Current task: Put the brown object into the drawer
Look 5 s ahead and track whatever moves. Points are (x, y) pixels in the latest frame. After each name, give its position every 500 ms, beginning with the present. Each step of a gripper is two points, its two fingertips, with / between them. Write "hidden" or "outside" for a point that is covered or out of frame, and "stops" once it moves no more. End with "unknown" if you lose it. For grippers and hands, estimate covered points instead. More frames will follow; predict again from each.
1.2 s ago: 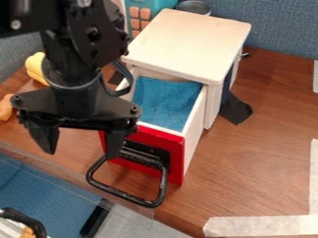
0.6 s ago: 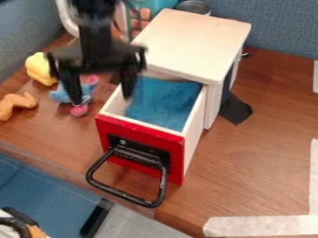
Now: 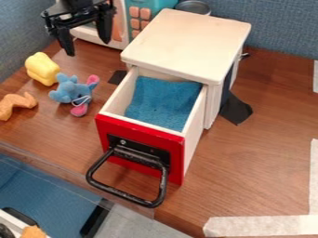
brown toy chicken wing: (15, 104) (15, 104) (15, 104) (15, 104) (15, 104) (15, 104) (15, 104) (16, 105) (18, 104) (24, 101) (40, 96)
black robot gripper: (71, 55)/(106, 43) (66, 68)/(93, 51) (55, 74)/(81, 56) (44, 79)/(68, 60) (30, 78)/(47, 57) (14, 85)/(19, 66) (8, 99)/(6, 80) (7, 108)/(4, 89) (8, 112)/(7, 93) (11, 112)/(11, 95) (21, 109)/(24, 95)

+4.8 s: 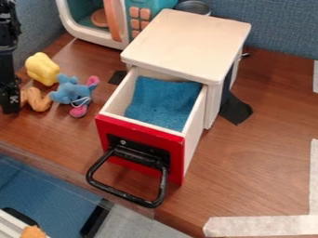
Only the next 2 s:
brown toy chicken wing: (29, 99) (58, 92) (86, 85) (115, 78) (135, 87)
blue and pink plush toy: (75, 94) (83, 94) (91, 94) (99, 94) (101, 94)
black robot gripper: (11, 112)/(13, 98) (37, 104)/(40, 91) (63, 96)/(68, 83) (90, 88)/(95, 76) (108, 95)/(114, 83)

